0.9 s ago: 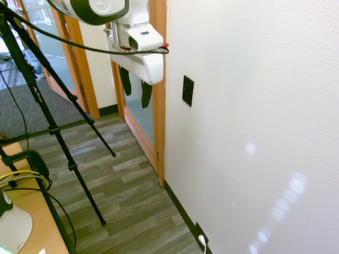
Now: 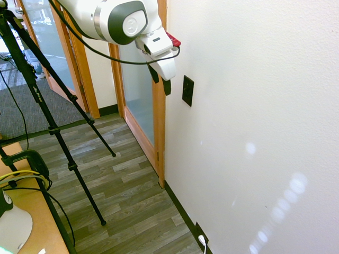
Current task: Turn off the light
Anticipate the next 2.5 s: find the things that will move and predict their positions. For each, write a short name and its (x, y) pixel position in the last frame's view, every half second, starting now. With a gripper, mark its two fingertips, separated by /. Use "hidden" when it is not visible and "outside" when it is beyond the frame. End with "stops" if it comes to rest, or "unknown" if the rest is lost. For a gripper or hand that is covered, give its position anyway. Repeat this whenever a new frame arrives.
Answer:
gripper: (168, 93)/(158, 82) (184, 90)/(176, 81) (190, 91)/(183, 83) (189, 90)/(184, 86) (186, 88)/(186, 88) (186, 91)/(186, 90)

